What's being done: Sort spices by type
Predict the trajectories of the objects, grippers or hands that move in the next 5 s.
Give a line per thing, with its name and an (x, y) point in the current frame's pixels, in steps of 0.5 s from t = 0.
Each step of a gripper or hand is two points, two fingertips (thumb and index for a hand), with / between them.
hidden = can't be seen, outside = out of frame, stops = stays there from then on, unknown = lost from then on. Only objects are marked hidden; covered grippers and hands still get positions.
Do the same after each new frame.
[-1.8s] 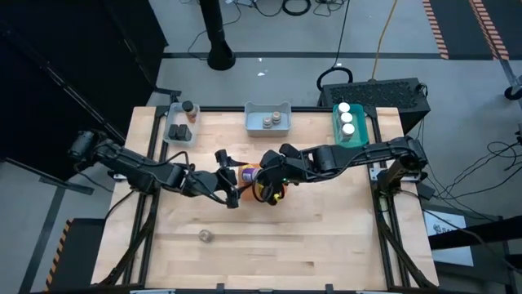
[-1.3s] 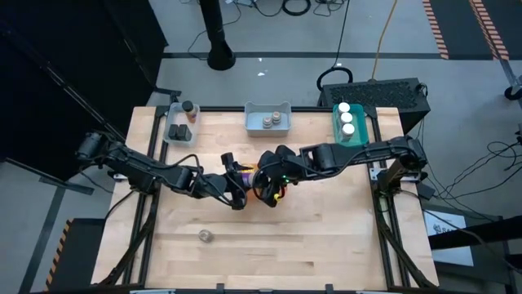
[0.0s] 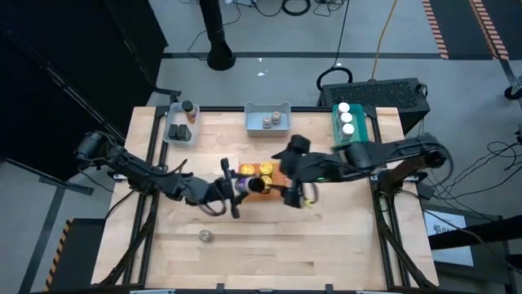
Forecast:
purple-labelled spice bottle with black cap: (250, 185) (247, 191) (244, 196) (242, 196) (241, 193) (242, 190) (251, 185) (256, 179) (256, 178) (255, 172) (254, 161)
robot's left gripper: (256, 177)/(259, 188) (254, 202)/(253, 215) (256, 193)/(255, 207) (257, 188)/(257, 202) (257, 186)/(257, 200) (257, 183)/(258, 197) (241, 167)/(248, 187) (246, 165)/(250, 187) (256, 168)/(257, 190) (256, 172)/(257, 187) (254, 161)/(257, 176)
robot's right gripper: (268, 185)/(272, 160) (257, 218)/(256, 190) (246, 213)/(244, 189) (242, 205)/(241, 191) (237, 203)/(237, 186) (237, 198)/(237, 190) (253, 186)/(254, 178) (258, 180)/(260, 173) (258, 180)/(260, 173) (258, 180)/(260, 172) (258, 182)/(262, 165)

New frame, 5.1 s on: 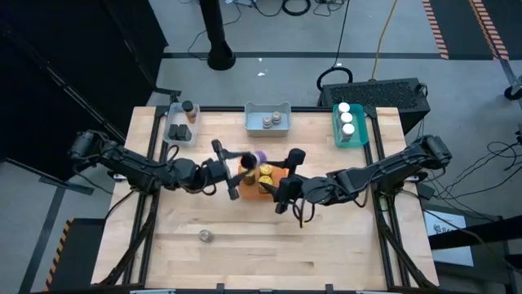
robot's left gripper: (251, 154)/(256, 168) (209, 105)/(220, 111) (191, 107)/(202, 110) (175, 103)/(186, 103) (164, 101)/(175, 100) (168, 103)/(179, 101) (166, 104)/(177, 101) (171, 104)/(182, 100) (172, 106)/(183, 102) (174, 106)/(185, 103) (176, 106)/(187, 104)
robot's right gripper: (260, 180)/(265, 162) (268, 165)/(275, 148) (266, 160)/(271, 143) (267, 161)/(271, 144) (267, 159)/(271, 142) (266, 158)/(270, 141) (266, 158)/(270, 142) (267, 159)/(271, 142) (266, 163)/(269, 146) stops

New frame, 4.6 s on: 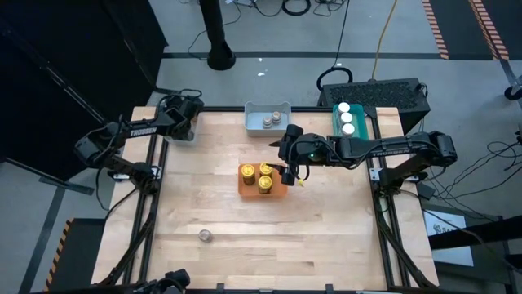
clear plastic bin: (182, 125) (184, 125) (186, 125) stops
robot's left gripper: (174, 106)/(185, 103) (176, 107)/(187, 104) (177, 107)/(189, 105) (176, 107)/(188, 105) (176, 107)/(188, 105) (175, 107)/(190, 106) (178, 106)/(194, 108) (210, 139)/(215, 141) (210, 136)/(210, 136) (206, 130)/(206, 130) (214, 129)/(214, 129)

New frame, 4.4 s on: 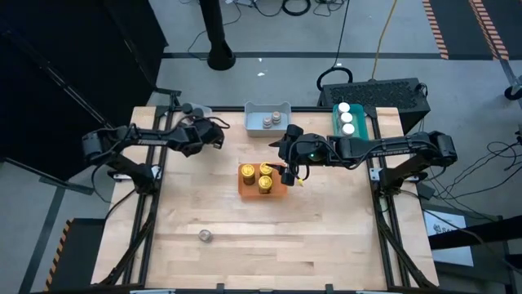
robot's left gripper: (205, 130)/(205, 130) (215, 130)/(215, 130) (208, 124)/(208, 124) (206, 122)/(206, 122) (203, 119)/(204, 119) (209, 124)/(209, 124) (221, 167)/(221, 167) (198, 209)/(198, 209) (192, 228)/(193, 234) (202, 226)/(202, 244) (207, 227)/(206, 245)

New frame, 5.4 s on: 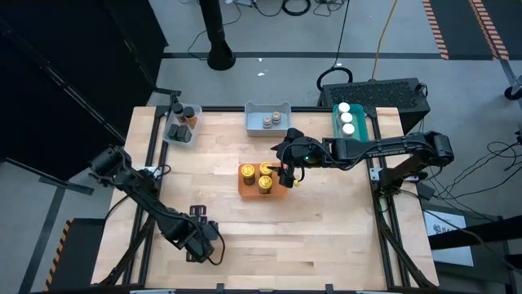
human hand: outside outside outside outside (222, 285)/(228, 270) (227, 281)/(233, 267) (229, 280)/(238, 265) outside outside outside outside
robot's left gripper: (206, 228)/(205, 240) (206, 215)/(205, 225) (238, 147)/(238, 157) (248, 115)/(248, 124) (252, 106)/(251, 114) (252, 113)/(252, 121) (255, 117)/(254, 127) (251, 103)/(250, 115) (252, 144)/(249, 158) (208, 155)/(213, 168) (211, 137)/(212, 138)
robot's right gripper: (267, 166)/(271, 150) (278, 165)/(282, 149) (296, 160)/(302, 146) (302, 159)/(308, 145) (303, 159)/(310, 145) (303, 159)/(310, 145) (303, 159)/(310, 144) (301, 158)/(307, 143) (277, 162)/(280, 144) (280, 158)/(285, 141) (280, 156)/(285, 138)

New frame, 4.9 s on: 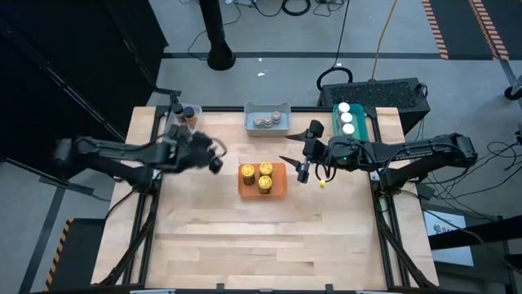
robot's left gripper: (213, 144)/(218, 147) (209, 123)/(209, 123) (203, 117)/(203, 117) (200, 113)/(200, 113) (204, 120)/(204, 120) (221, 151)/(222, 151) (197, 151)/(197, 151) (204, 157)/(204, 158) stops
robot's right gripper: (280, 155)/(285, 138) (280, 156)/(285, 138) (281, 156)/(285, 139) (281, 156)/(285, 139) (281, 157)/(285, 139) (292, 162)/(294, 143) (332, 155)/(337, 138) (336, 161)/(342, 143) stops

